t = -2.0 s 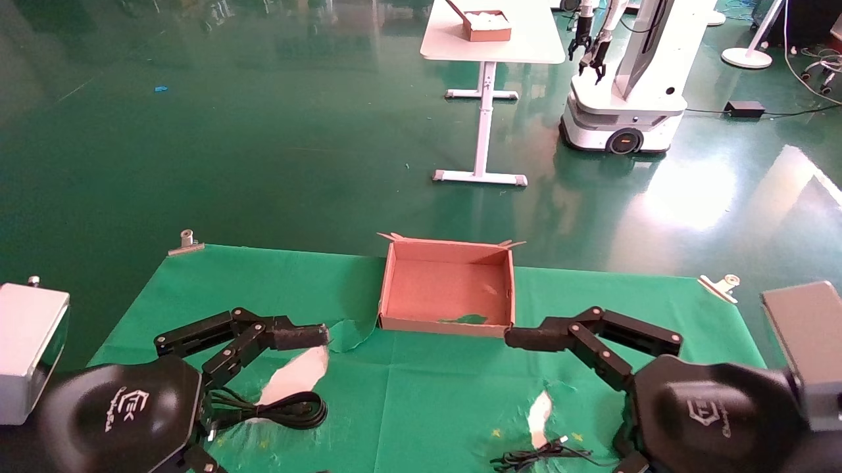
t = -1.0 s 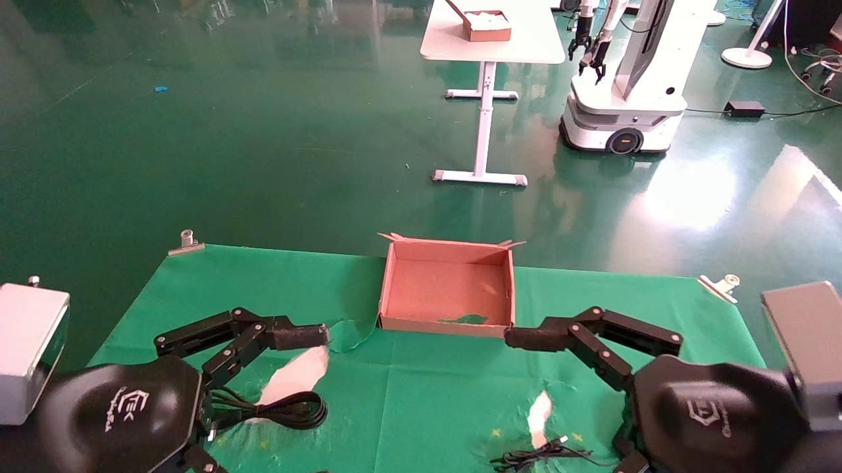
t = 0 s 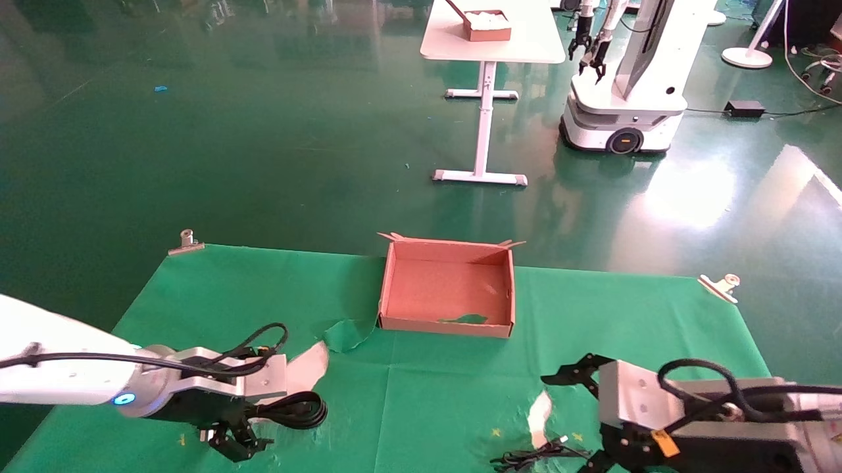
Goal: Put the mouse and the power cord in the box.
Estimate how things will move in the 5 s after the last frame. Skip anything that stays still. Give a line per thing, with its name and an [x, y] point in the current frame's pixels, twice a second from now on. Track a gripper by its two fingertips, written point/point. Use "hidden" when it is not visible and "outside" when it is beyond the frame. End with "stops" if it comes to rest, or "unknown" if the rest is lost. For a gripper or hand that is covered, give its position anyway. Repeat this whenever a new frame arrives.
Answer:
black coiled power cord: [266, 411] [266, 411] [266, 411] [266, 411] [266, 410] [268, 403] [268, 395] [267, 394] [372, 288] [432, 278] [450, 300]
black wired mouse: hidden hidden [637, 444] [637, 444] [637, 444] [637, 444] [636, 443] [634, 440] [617, 378] [645, 347] [618, 325]
robot's left gripper: [264, 444]/[268, 389] [264, 424]/[267, 373] [262, 422]/[266, 371] [262, 421]/[266, 371] [263, 419]/[266, 372] [266, 413]/[268, 379] [268, 403]/[269, 390] [273, 388]/[273, 380] [361, 290]/[360, 282] [431, 284]/[432, 277] [434, 288]/[436, 277]
robot's right gripper: [541, 455]/[548, 382] [550, 465]/[555, 392] [542, 467]/[538, 402] [539, 458]/[530, 401] [537, 455]/[529, 402] [534, 449]/[528, 410] [530, 438]/[528, 421] [534, 409]/[534, 404] [575, 300]/[575, 296] [619, 259]/[620, 255] [608, 258]/[609, 254]

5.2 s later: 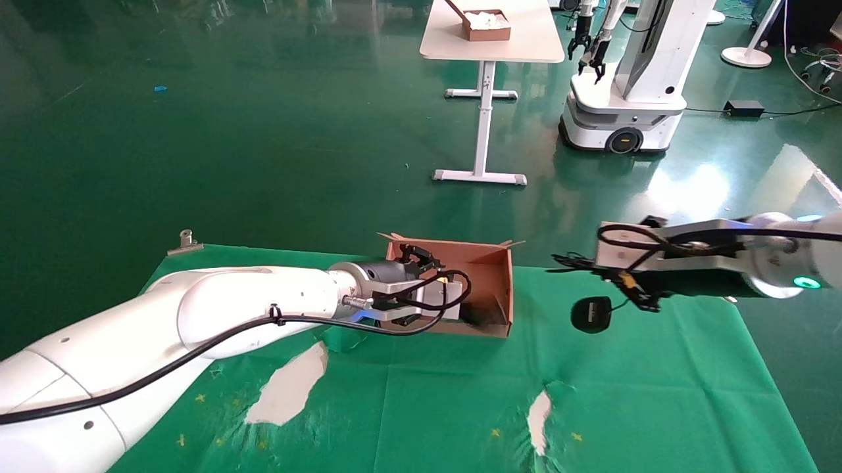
black wired mouse: [592, 314] [562, 328] [450, 307] stops
robot's left gripper: [433, 289]/[436, 274] [362, 272]/[363, 240] [332, 284]/[332, 240] [330, 285]/[331, 240] [331, 285]/[332, 240] [332, 285]/[332, 240] [344, 312]/[339, 266] [377, 357]/[362, 309] [392, 375]/[372, 321] [368, 401]/[353, 325] outside/[312, 358]
robot's right gripper: [593, 254]/[594, 249] [503, 232]/[503, 227] [463, 252]/[462, 249] [485, 256]/[484, 250] [479, 276]/[478, 259] [463, 327]/[471, 290] [454, 354]/[472, 302] [467, 378]/[487, 310] [507, 441]/[516, 334] [513, 453]/[520, 339] [514, 453]/[521, 339]

